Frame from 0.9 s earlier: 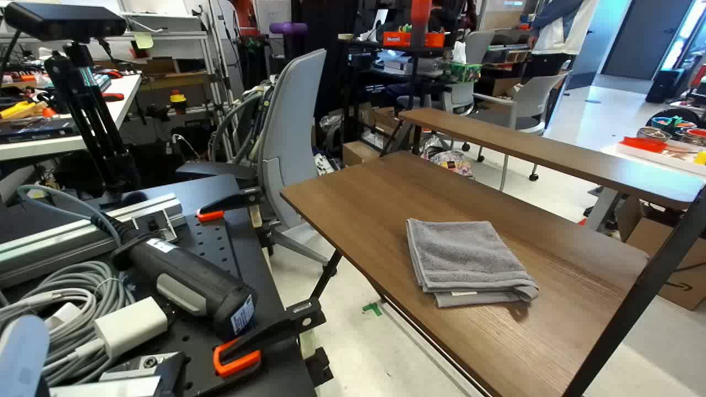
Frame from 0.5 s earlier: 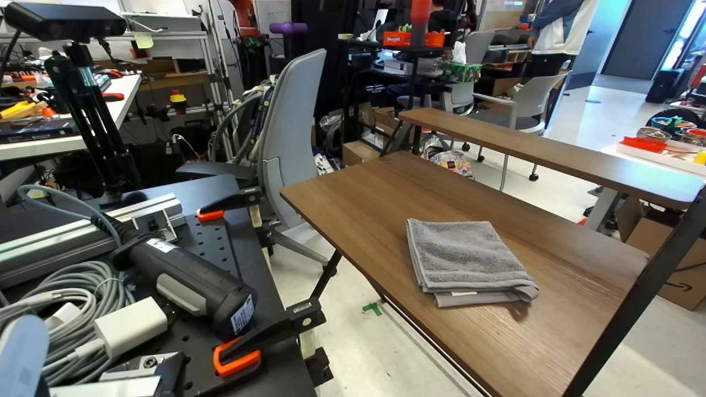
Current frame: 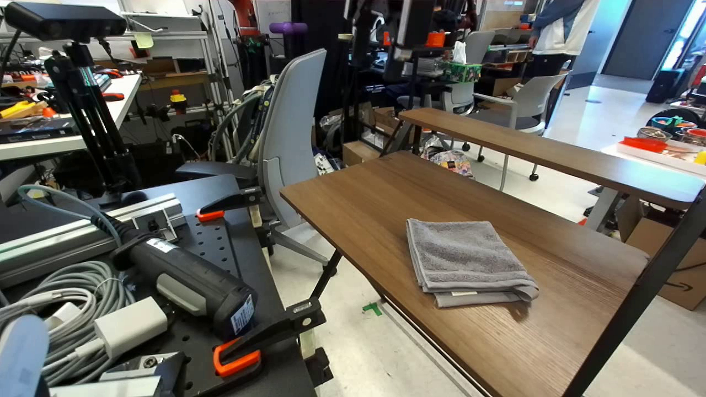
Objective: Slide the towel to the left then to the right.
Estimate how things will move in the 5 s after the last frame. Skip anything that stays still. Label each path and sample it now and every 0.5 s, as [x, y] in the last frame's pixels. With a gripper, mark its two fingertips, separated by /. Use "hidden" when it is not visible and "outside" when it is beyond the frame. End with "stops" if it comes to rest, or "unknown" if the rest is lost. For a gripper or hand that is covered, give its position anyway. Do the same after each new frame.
folded gray towel: [468, 260] [468, 260] [468, 260] [468, 260] [461, 255] [434, 234] [408, 214] [390, 200] stops
gripper: [392, 80]/[361, 60] [450, 165]/[422, 138] [485, 229]/[457, 195] [487, 268]/[461, 230] [475, 279]/[451, 243] [456, 260]/[435, 233] [416, 235]/[400, 214] [396, 200]/[380, 182] [392, 167]/[377, 150] [385, 192]/[371, 173] [392, 213]/[378, 193]

